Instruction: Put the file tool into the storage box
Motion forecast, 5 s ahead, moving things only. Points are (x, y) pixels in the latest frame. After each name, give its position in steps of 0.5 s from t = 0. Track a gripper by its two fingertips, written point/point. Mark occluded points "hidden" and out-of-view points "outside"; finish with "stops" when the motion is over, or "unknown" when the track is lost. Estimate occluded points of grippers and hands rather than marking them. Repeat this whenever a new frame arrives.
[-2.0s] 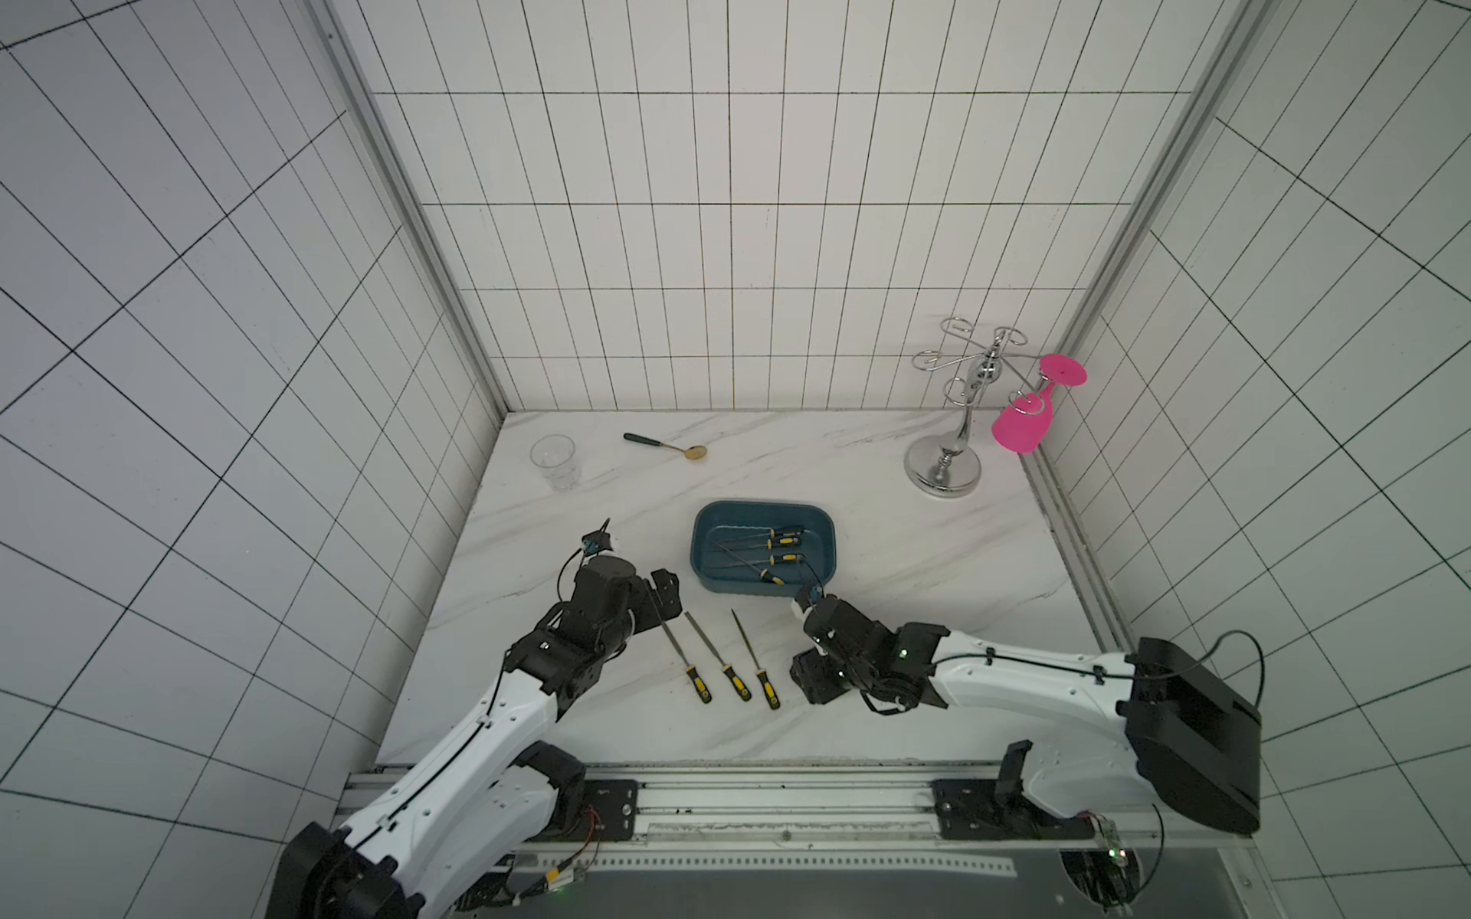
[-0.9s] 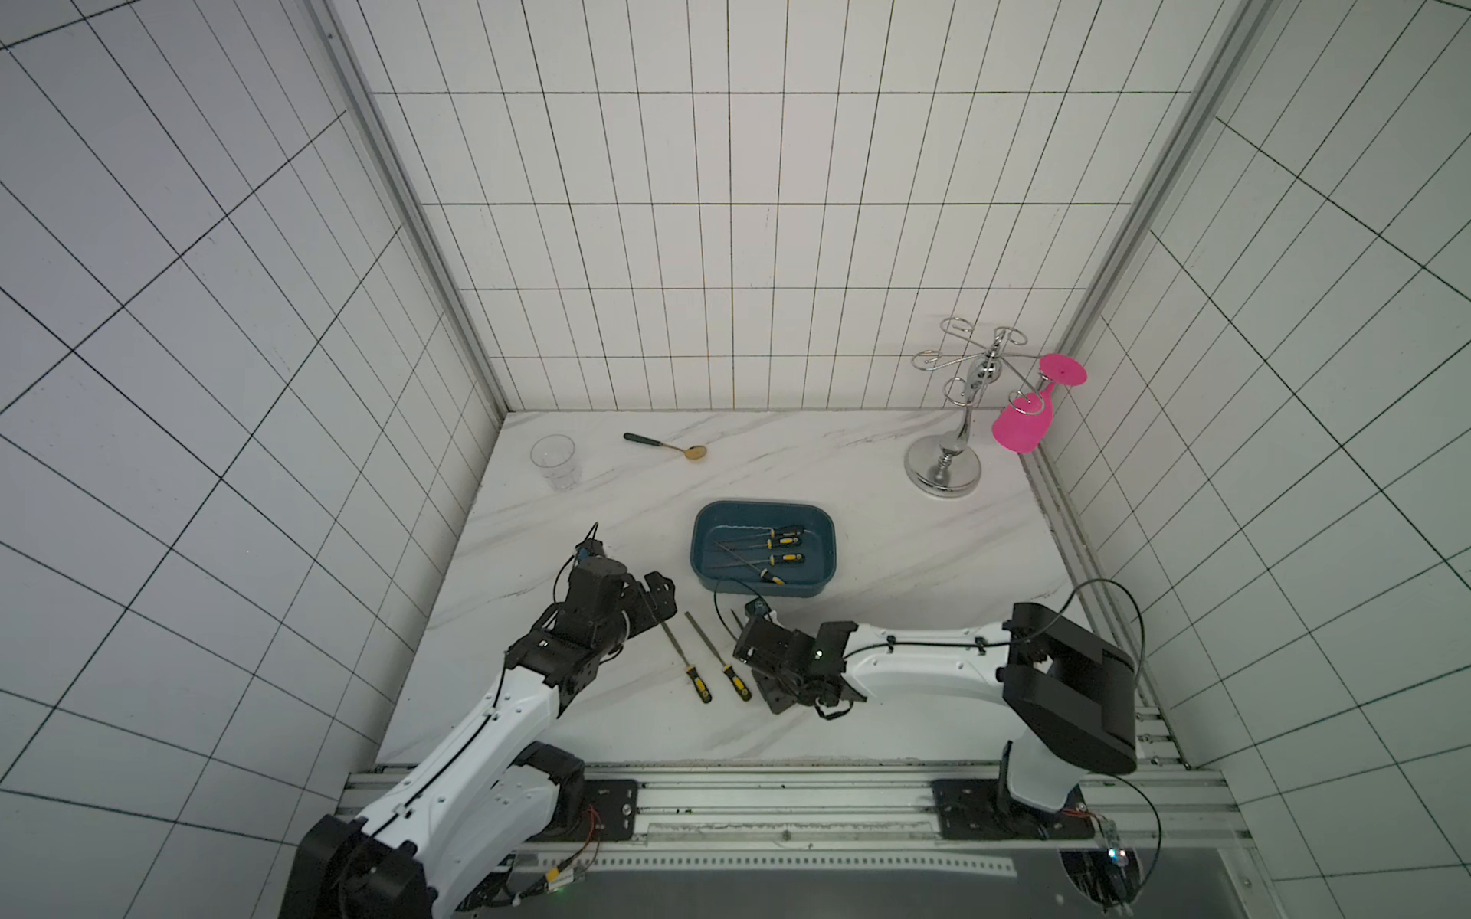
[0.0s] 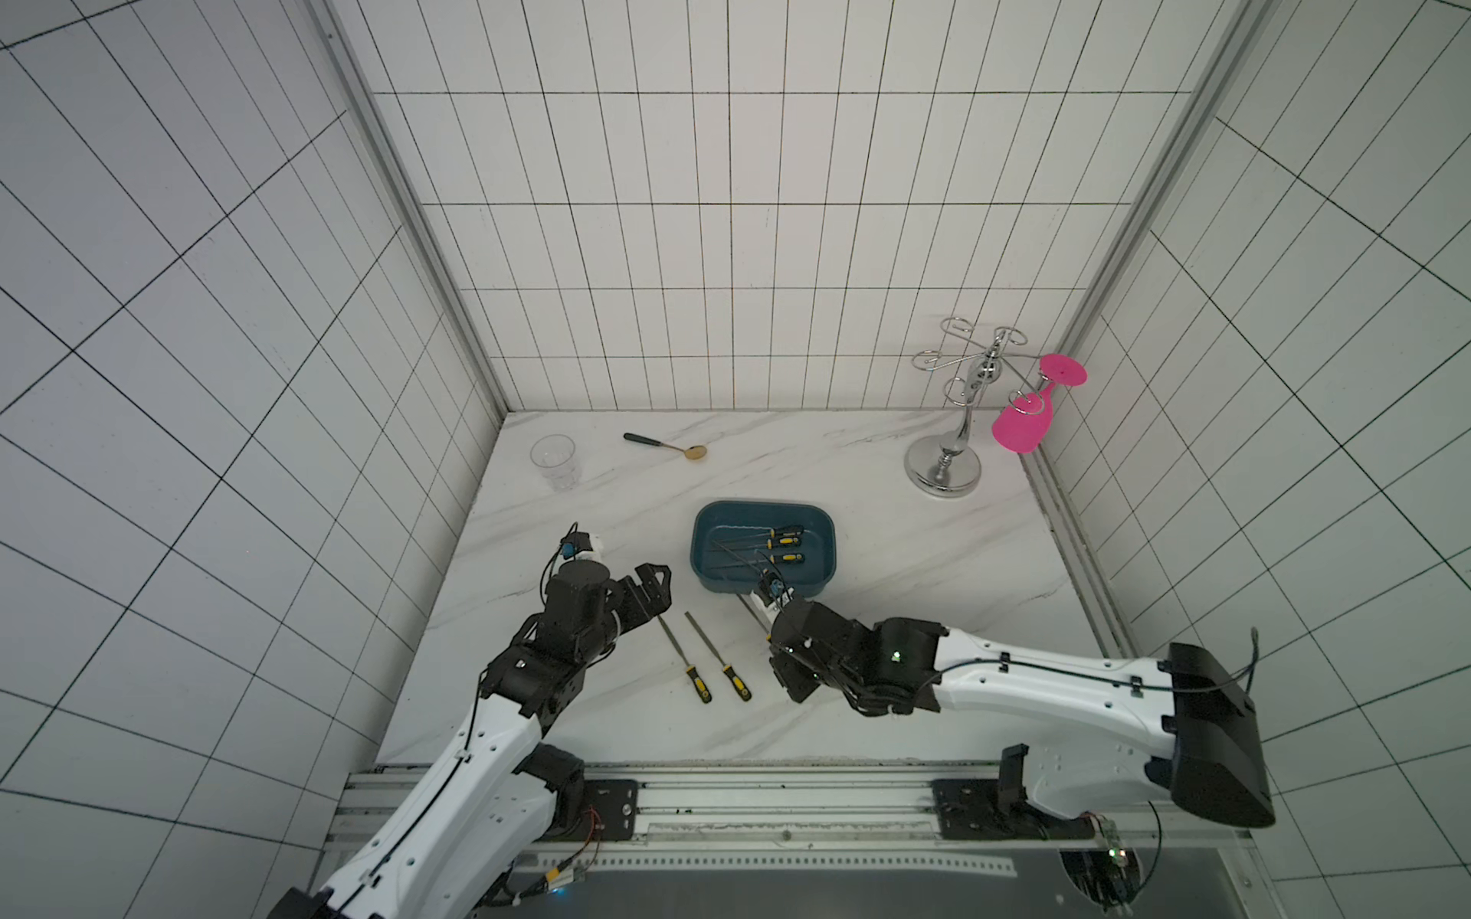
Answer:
file with yellow and black handle: (770, 634) (758, 563) stops
left gripper: (644, 565)/(669, 590) (637, 526)/(662, 551) (639, 526)/(664, 551) (641, 530)/(666, 555) (637, 547)/(665, 572) (639, 560)/(666, 586) (637, 569)/(663, 596) (641, 574)/(666, 604) (627, 571)/(652, 601) stops
right gripper: (781, 666)/(791, 657) (777, 584)/(786, 574) (776, 580)/(785, 569) (773, 579)/(786, 563) (819, 587)/(814, 559) (835, 628)/(823, 598) (813, 657)/(800, 625) (765, 681)/(751, 651) (746, 692)/(739, 665) (740, 689)/(742, 674) (742, 685)/(748, 674)

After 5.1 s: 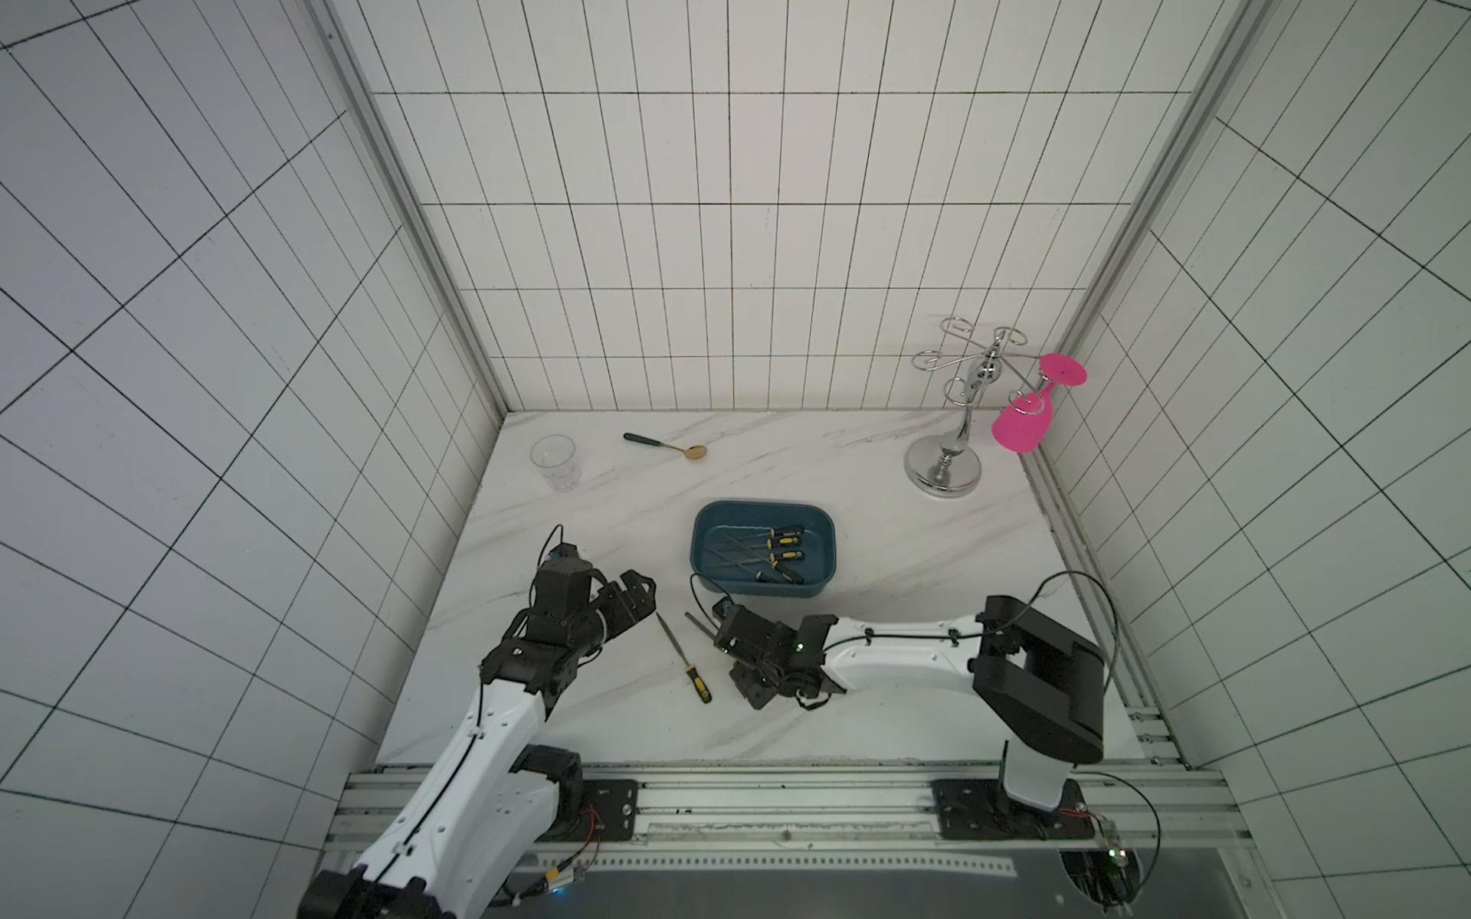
file with yellow and black handle: (726, 655) hidden hidden (784, 609) (766, 628) (741, 631) (757, 589) (765, 569) stops
left gripper: (630, 574)/(655, 602) (618, 563)/(646, 586) (623, 549)/(651, 569) (623, 538)/(652, 556) (628, 543)/(656, 564) (629, 546)/(657, 567) (645, 539)/(673, 561) (645, 537)/(672, 559) (631, 536)/(658, 558) (622, 529)/(648, 554) (635, 548)/(658, 575)
right gripper: (742, 685)/(749, 673) (758, 673)/(765, 662) (777, 656)/(784, 646) (786, 634)/(795, 623) (785, 650)/(794, 639) (774, 658)/(782, 646) (786, 613)/(794, 602) (787, 587)/(795, 572) (784, 592)/(787, 570) (792, 645)/(780, 613) (751, 692)/(737, 660)

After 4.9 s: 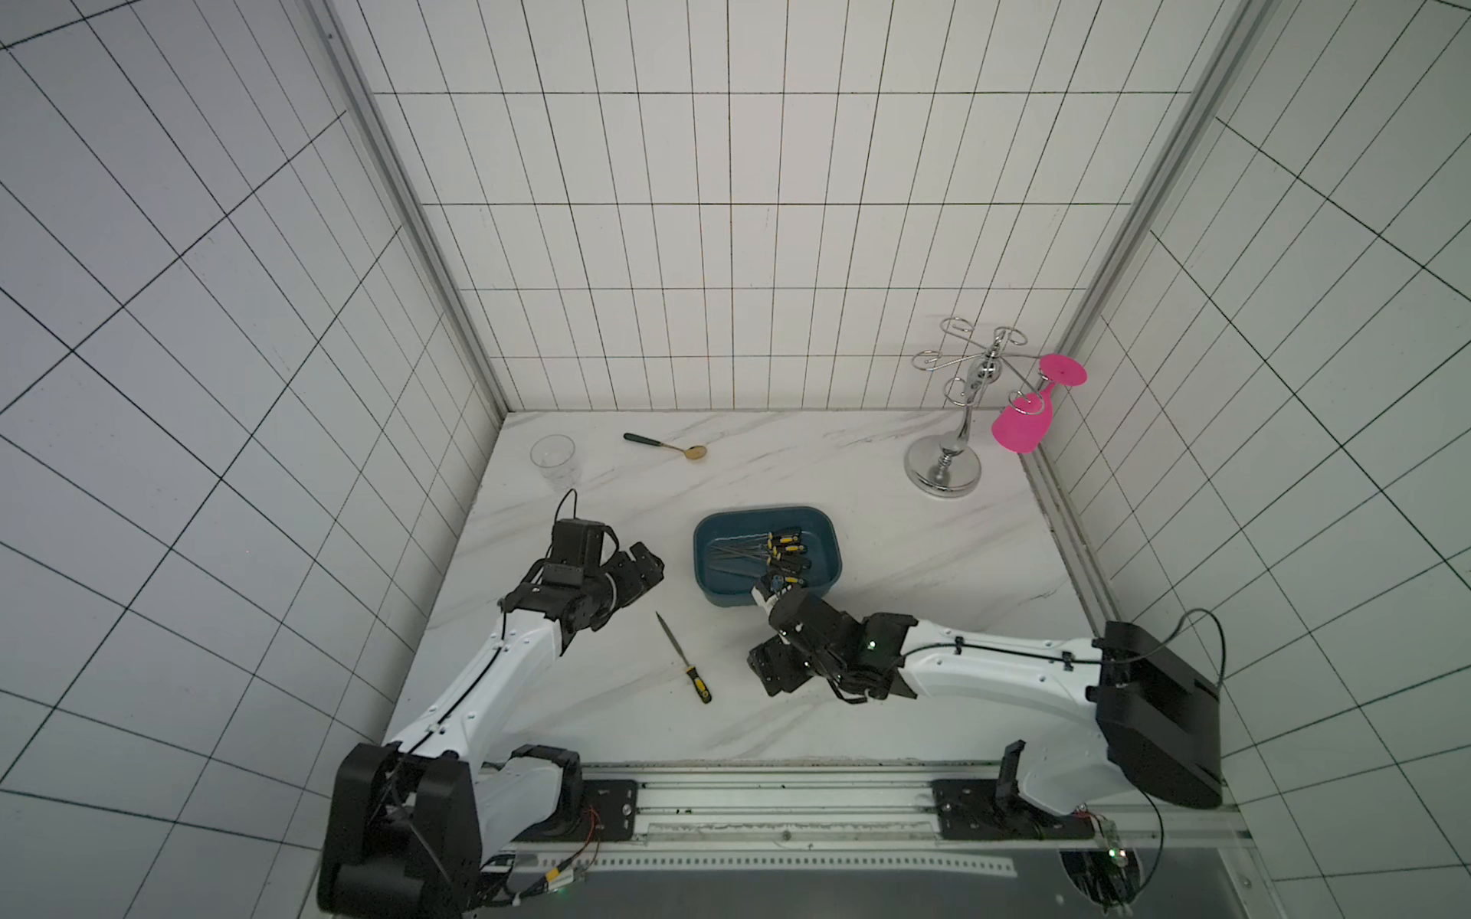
file with yellow and black handle: (687, 664) (687, 664) hidden hidden hidden hidden (752, 595) (766, 571) (774, 564) (785, 559) (786, 561)
left gripper: (639, 545)/(662, 572) (623, 556)/(646, 584) (614, 558)/(640, 587) (611, 561)/(639, 588) (611, 561)/(639, 588) (604, 550)/(632, 576) (597, 537)/(627, 557) (608, 533)/(638, 553) (609, 535)/(639, 549) (583, 522)/(615, 517) (549, 522)/(586, 515)
right gripper: (765, 689)/(752, 657) (710, 701)/(696, 669) (696, 701)/(695, 674) (692, 692)/(701, 682) (694, 692)/(703, 682) (722, 674)/(731, 665) (762, 632)/(771, 621) (788, 594)/(797, 582) (795, 580)/(801, 566) (856, 557)/(865, 536) (952, 522)/(988, 516)

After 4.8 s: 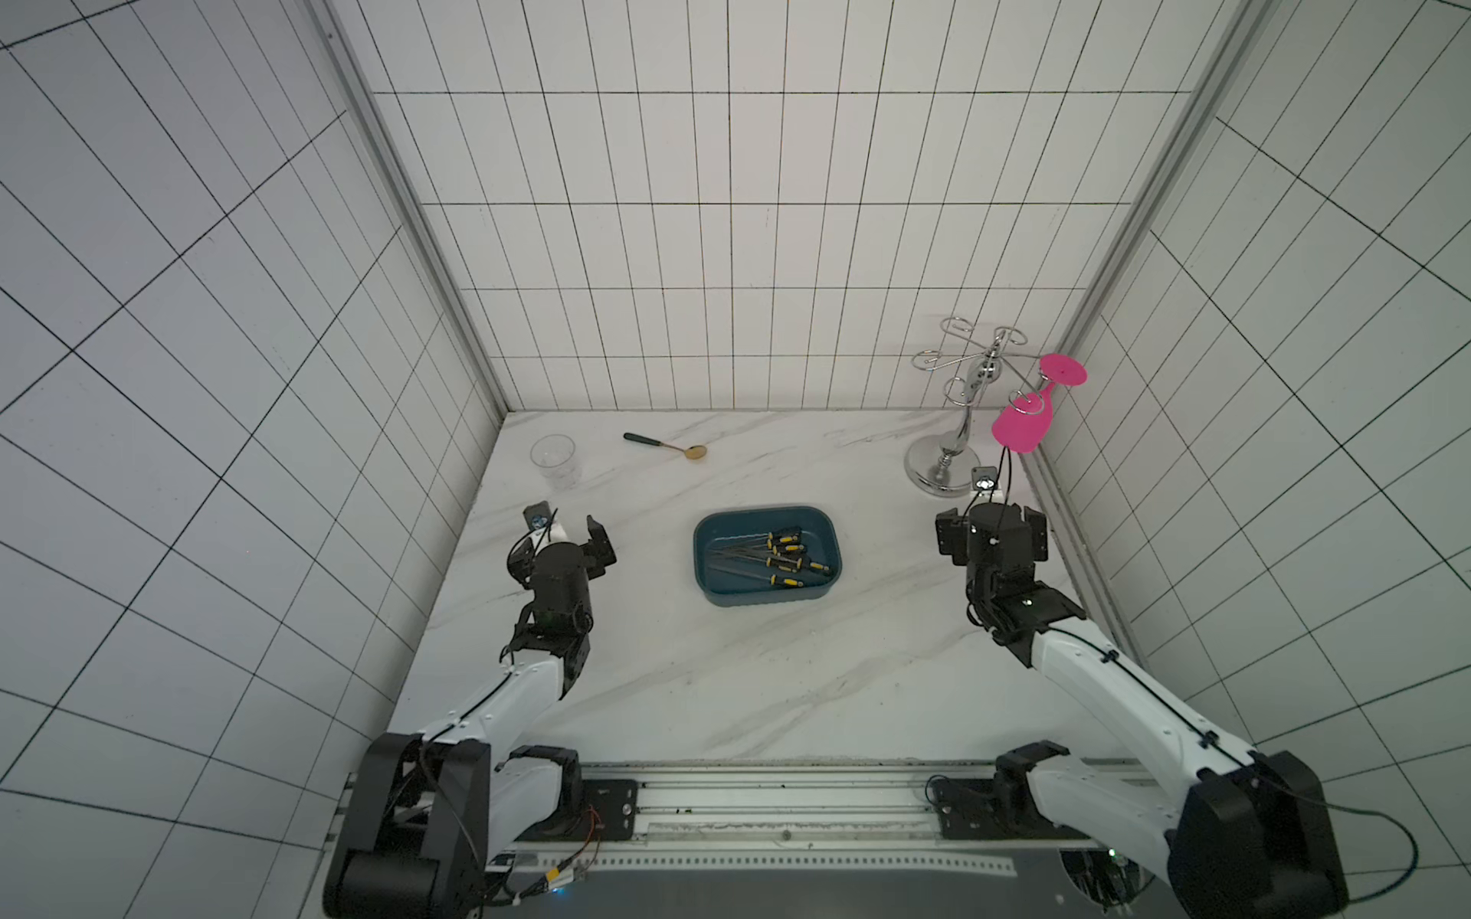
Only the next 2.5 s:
right gripper: (940, 517)/(977, 510) (977, 531)/(1011, 528) (977, 535)/(1011, 536) (972, 537)/(1007, 540) stops

